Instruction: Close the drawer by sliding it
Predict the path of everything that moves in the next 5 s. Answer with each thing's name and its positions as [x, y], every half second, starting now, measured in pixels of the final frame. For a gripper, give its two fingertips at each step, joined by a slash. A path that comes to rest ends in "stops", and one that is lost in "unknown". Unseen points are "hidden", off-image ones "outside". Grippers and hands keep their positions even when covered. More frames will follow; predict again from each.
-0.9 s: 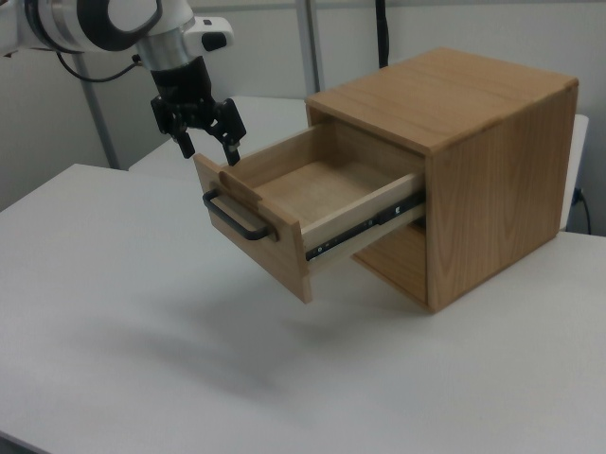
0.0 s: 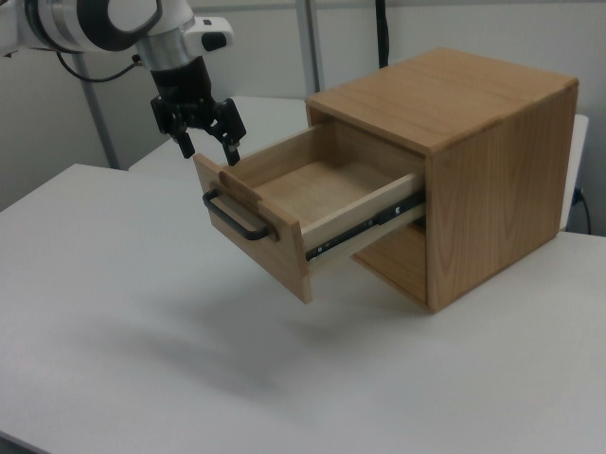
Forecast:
wooden drawer with black handle: [305, 201] [305, 201] [305, 201] [306, 201] [328, 191] [350, 181] [372, 171] [392, 162] [411, 153] stops
gripper: [234, 163]/[193, 157] [223, 179]/[172, 179] [195, 196]/[146, 192] [189, 228]/[176, 222] [208, 230]/[207, 230] [236, 214]/[236, 214] [290, 190]/[290, 190] [332, 175]/[331, 175] [345, 170]/[344, 169] [315, 178]/[314, 177] [235, 178]/[225, 172]

